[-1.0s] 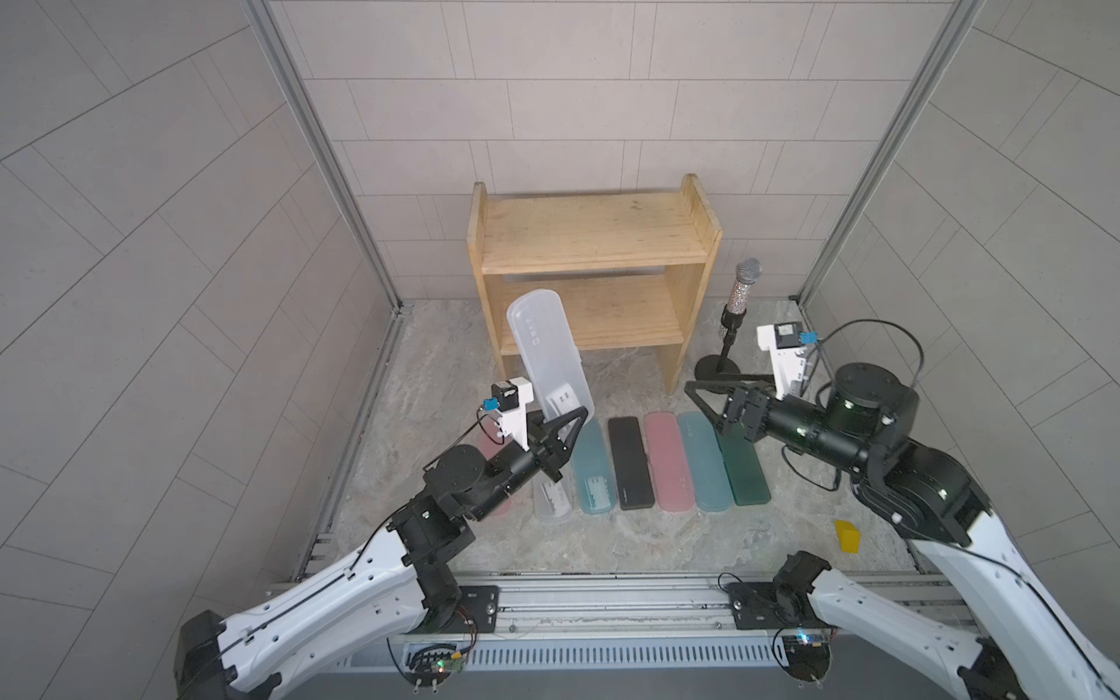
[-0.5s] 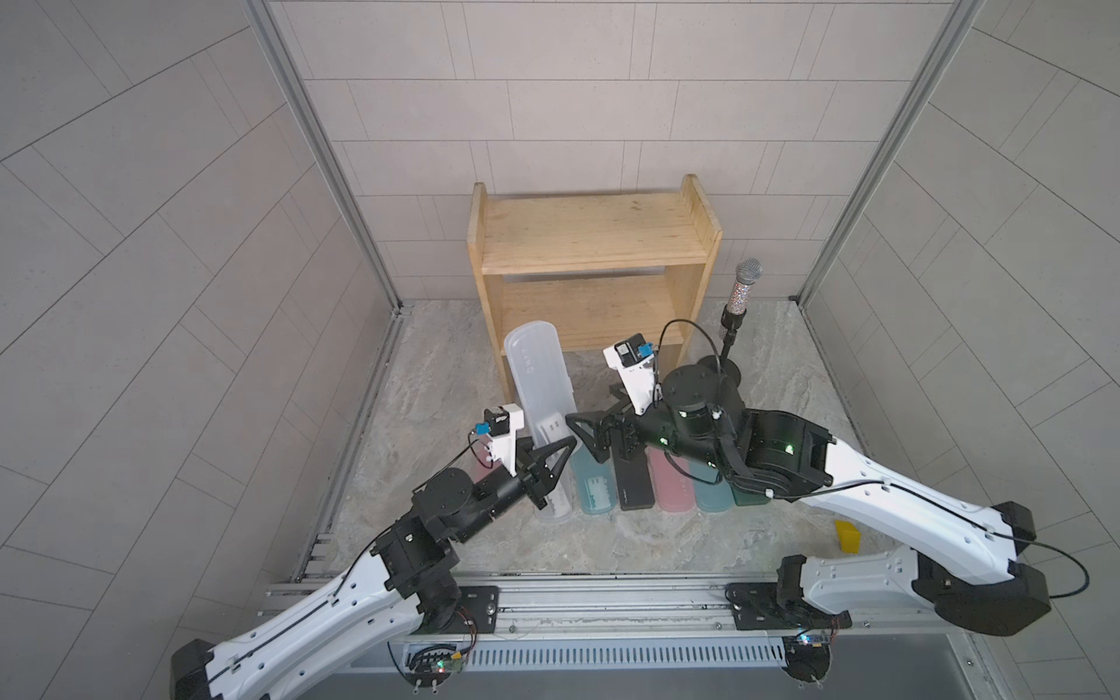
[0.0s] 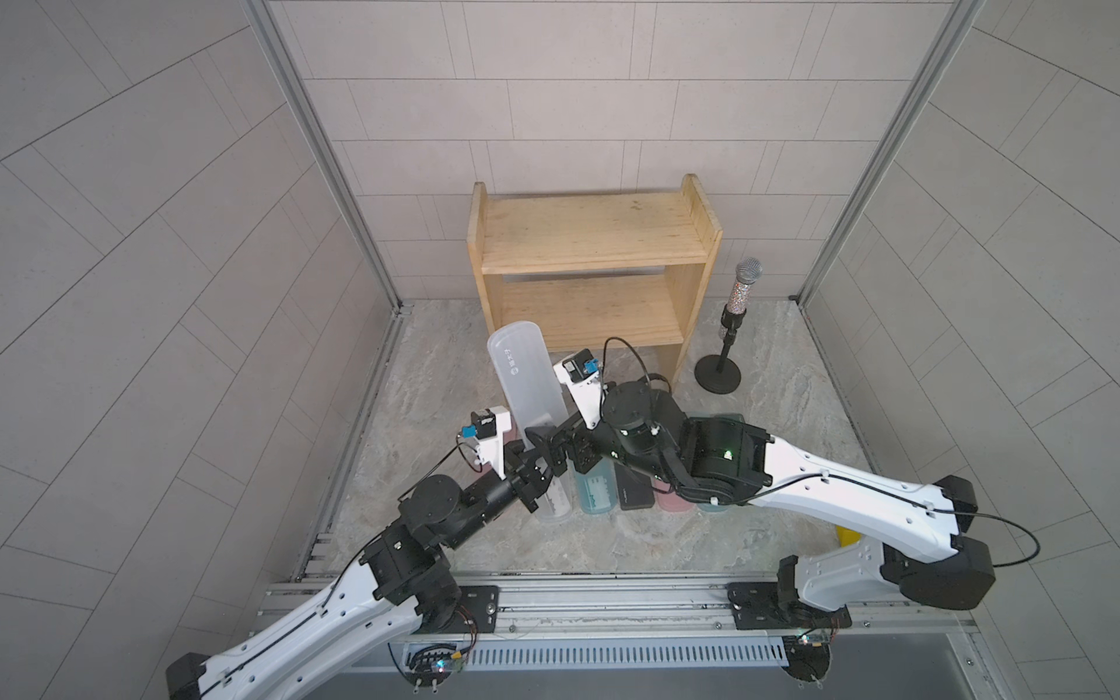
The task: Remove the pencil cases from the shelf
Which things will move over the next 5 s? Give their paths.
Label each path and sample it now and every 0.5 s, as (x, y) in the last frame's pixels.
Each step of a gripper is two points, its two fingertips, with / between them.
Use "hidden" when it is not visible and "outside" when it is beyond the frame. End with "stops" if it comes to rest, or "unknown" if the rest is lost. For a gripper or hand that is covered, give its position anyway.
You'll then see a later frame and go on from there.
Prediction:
translucent white pencil case: (529, 383) (513, 387) (511, 390) (513, 394) (510, 397) (518, 391) (565, 378) (520, 414) (441, 432) (450, 443) (450, 440)
left gripper: (549, 441)/(560, 446) (530, 441)/(543, 452) (527, 448)/(539, 459) (529, 450)/(541, 460) (524, 448)/(538, 462) (518, 448)/(545, 466) (465, 444)/(506, 452) (350, 416)/(409, 416) (269, 422)/(339, 420) (308, 426)/(377, 430) (342, 425)/(409, 428)
right gripper: (527, 430)/(551, 467) (501, 430)/(527, 464) (499, 430)/(520, 460) (501, 429)/(516, 455) (498, 436)/(512, 456) (504, 428)/(515, 449) (543, 413)/(557, 436) (501, 440)/(512, 461) (417, 448)/(425, 467) (426, 453)/(433, 472) (445, 437)/(454, 462)

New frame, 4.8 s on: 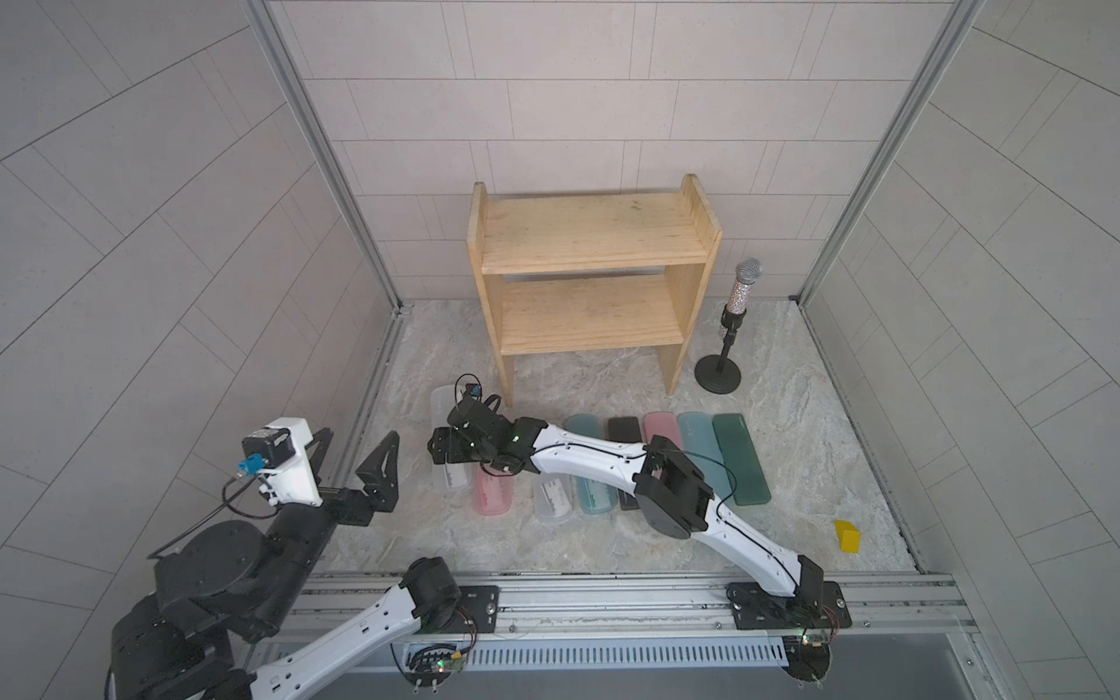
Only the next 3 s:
left gripper: (327, 429)/(395, 432) (365, 419)/(430, 421) (412, 390)/(479, 388) (439, 372)/(490, 369) (444, 390)/(469, 388) stops
right gripper: (429, 443)/(434, 462) (469, 429)/(484, 461) (579, 386)/(595, 430) (701, 357)/(706, 395) (725, 384)/(724, 408) (727, 393)/(723, 417) (731, 394)/(725, 418)

